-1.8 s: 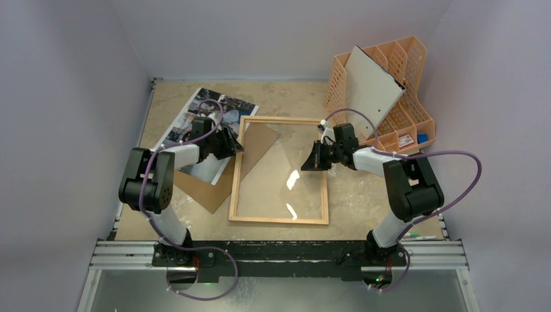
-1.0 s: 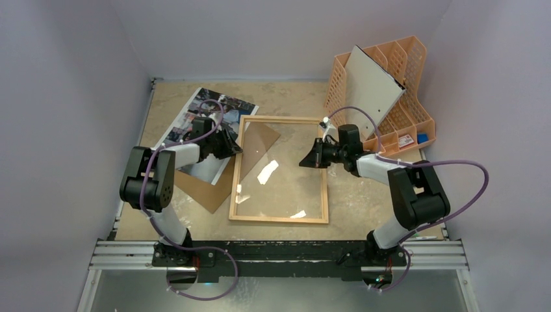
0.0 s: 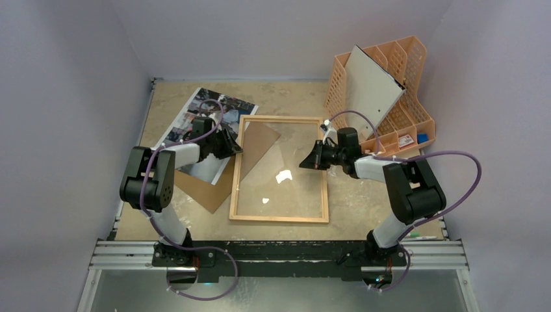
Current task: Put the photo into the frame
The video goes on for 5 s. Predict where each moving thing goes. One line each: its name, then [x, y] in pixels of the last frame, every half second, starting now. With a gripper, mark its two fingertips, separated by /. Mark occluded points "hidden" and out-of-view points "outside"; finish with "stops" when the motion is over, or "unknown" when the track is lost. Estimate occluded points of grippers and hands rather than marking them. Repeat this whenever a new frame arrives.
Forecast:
robot's left gripper: [237, 152]/[242, 150] [236, 152]/[242, 150] [235, 153]/[242, 149] [233, 153]/[242, 149] [234, 154]/[243, 149] [245, 154]/[252, 150] [226, 132]/[238, 128] [161, 143]/[171, 131] [149, 159]/[156, 146] [150, 163]/[156, 149] [156, 155]/[158, 144]
robot's right gripper: [299, 165]/[299, 165] [298, 165]/[303, 166] [296, 160]/[310, 164] [305, 157]/[323, 163] [310, 159]/[328, 165] [311, 164]/[328, 169] [315, 148]/[332, 154] [307, 130]/[323, 135] stops

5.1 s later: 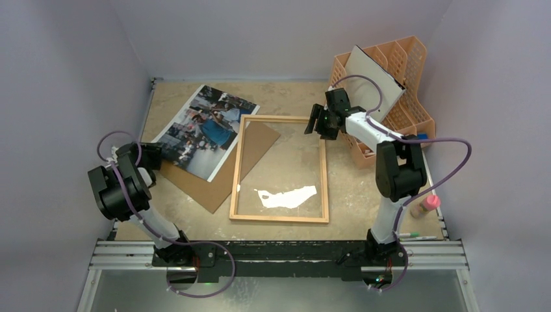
printed photo with white back: [205, 130] [191, 119] [178, 108] [175, 91] [183, 70] [182, 66] [186, 74] [195, 84] [196, 84] [197, 88] [231, 88]
robot's left gripper: [161, 153]/[162, 143] [165, 143]/[165, 142] [142, 112]/[143, 111] [153, 67]/[154, 66] [155, 36]/[156, 35] [154, 36]/[154, 34] [158, 41]/[158, 39] [170, 56]/[170, 55] [176, 59]/[176, 57] [179, 66]/[179, 45] [179, 39]/[185, 21]
robot's right gripper: [306, 133]/[320, 137] [306, 132]/[320, 136] [306, 122]/[321, 128] [296, 105]/[314, 110] [251, 97]/[270, 89] [223, 113]/[242, 93] [214, 125]/[230, 102] [202, 133]/[218, 108] [218, 117]/[226, 109] [224, 112]/[224, 112] [251, 81]/[251, 81]

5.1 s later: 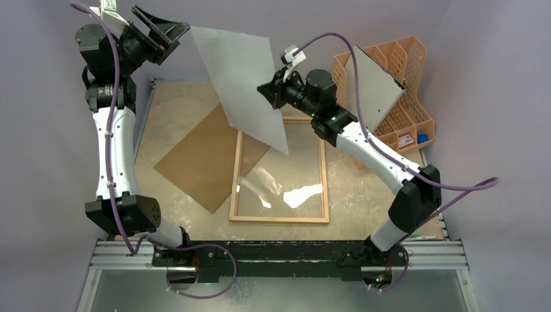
printed photo with white back: [244, 88] [271, 158] [283, 164] [279, 165] [278, 167] [278, 167] [278, 168] [279, 168] [279, 168] [279, 168] [284, 169]
robot's left gripper: [177, 39]/[187, 24] [174, 65]/[189, 51] [179, 82]/[193, 67] [190, 102]/[203, 88] [198, 107]/[210, 93] [199, 109]/[212, 96] [200, 131]/[217, 119] [190, 114]/[208, 107] [178, 127]/[195, 118] [183, 129]/[197, 119] [186, 136]/[201, 128]
robot's right gripper: [259, 87]/[259, 87] [295, 144]/[295, 144] [302, 144]/[302, 144] [299, 147]/[299, 147] [299, 151]/[299, 151] [297, 151]/[305, 154] [312, 136]/[327, 140] [273, 117]/[288, 117] [226, 140]/[238, 140] [217, 160]/[229, 159] [223, 155]/[242, 154]

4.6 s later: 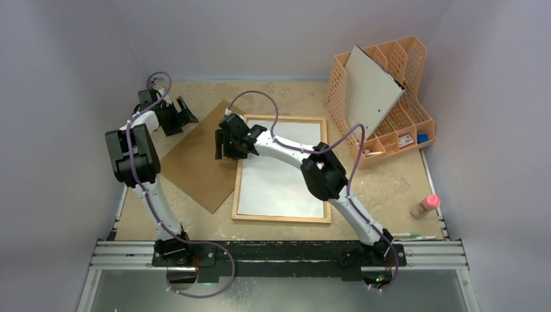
printed photo with white back: [282, 168] [285, 169] [289, 170] [289, 170] [289, 170] [289, 170] [289, 170] [292, 170] [300, 169] stops
wooden picture frame with clear pane: [282, 168] [286, 169] [289, 170] [290, 170] [290, 170] [290, 170] [290, 170] [293, 170] [300, 169] stops
brown backing board: [218, 153] [218, 157] [219, 161] [219, 164] [219, 165] [219, 165] [220, 165] [220, 165] [220, 165] [220, 165] [216, 161]
robot's left gripper: [183, 130]/[198, 121] [187, 136]/[201, 129] [186, 146]/[195, 141] [171, 172]/[182, 165] [172, 152]/[184, 144] [212, 156]/[222, 148] [197, 152]/[209, 146] [186, 152]/[199, 147] [180, 152]/[196, 145] [172, 150]/[190, 142] [169, 148]/[185, 138]
robot's right gripper: [218, 157]/[234, 157] [223, 156]/[242, 154] [222, 159]/[241, 157] [209, 161]/[225, 156] [213, 164]/[230, 159] [225, 158]/[243, 156] [226, 157]/[242, 155] [229, 160]/[245, 158] [238, 164]/[257, 161] [243, 176]/[263, 174] [235, 177]/[255, 177]

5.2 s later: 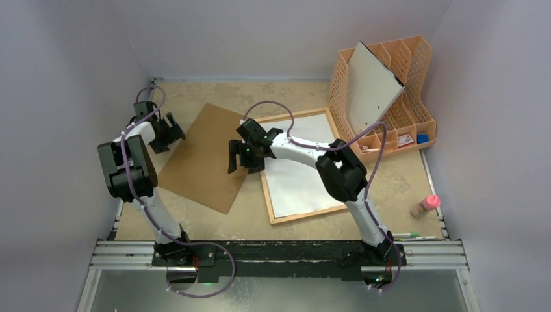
printed photo with white back: [300, 165] [297, 152] stops
wooden picture frame with clear pane: [300, 165] [297, 152] stops
brown backing board: [214, 156] [207, 146] [201, 156] [201, 156] [201, 156] [200, 154] [197, 148] [200, 145] [209, 147] [214, 132] [220, 115]
robot's left gripper: [169, 149]/[185, 138] [165, 151]/[179, 140] [162, 177]/[175, 165] [160, 174]/[176, 158] [161, 172]/[176, 158] [162, 167]/[173, 155] [163, 166]/[174, 155] [164, 163]/[175, 152] [171, 162]/[181, 151] [176, 164]/[185, 152] [174, 159]/[187, 146]
robot's right gripper: [231, 171]/[249, 171] [225, 157]/[242, 158] [225, 152]/[240, 153] [228, 151]/[242, 151] [232, 153]/[241, 154] [235, 156]/[239, 157] [227, 143]/[232, 147] [222, 136]/[225, 141] [222, 153]/[226, 157] [232, 155]/[233, 155] [236, 136]/[236, 136]

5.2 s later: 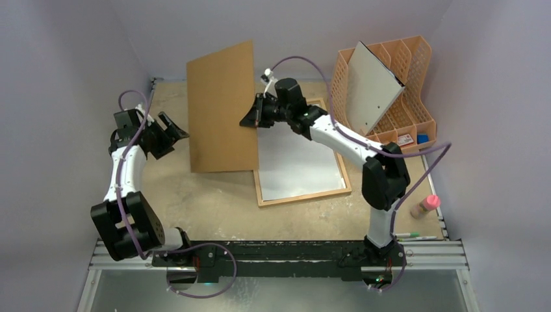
brown backing board: [222, 109] [246, 81] [259, 63] [256, 53] [261, 62] [261, 66] [260, 67] [247, 64] [223, 58] [245, 77] [256, 82]
robot's left gripper: [174, 147]/[188, 134] [194, 97]/[209, 89] [221, 63]/[234, 56] [219, 38]/[231, 28] [202, 28]/[214, 17] [213, 40]/[221, 31] [219, 42]/[220, 41] [212, 36]/[213, 35] [174, 30]/[175, 29] [204, 34]/[204, 33] [207, 29]/[207, 29]
robot's right gripper: [241, 123]/[241, 123] [265, 97]/[265, 97] [272, 78]/[272, 78] [266, 73]/[266, 73] [268, 79]/[268, 79] [271, 85]/[271, 85] [267, 91]/[267, 91] [244, 114]/[263, 96] [232, 105]/[262, 81] [287, 48]/[312, 43] [297, 78]/[307, 75]

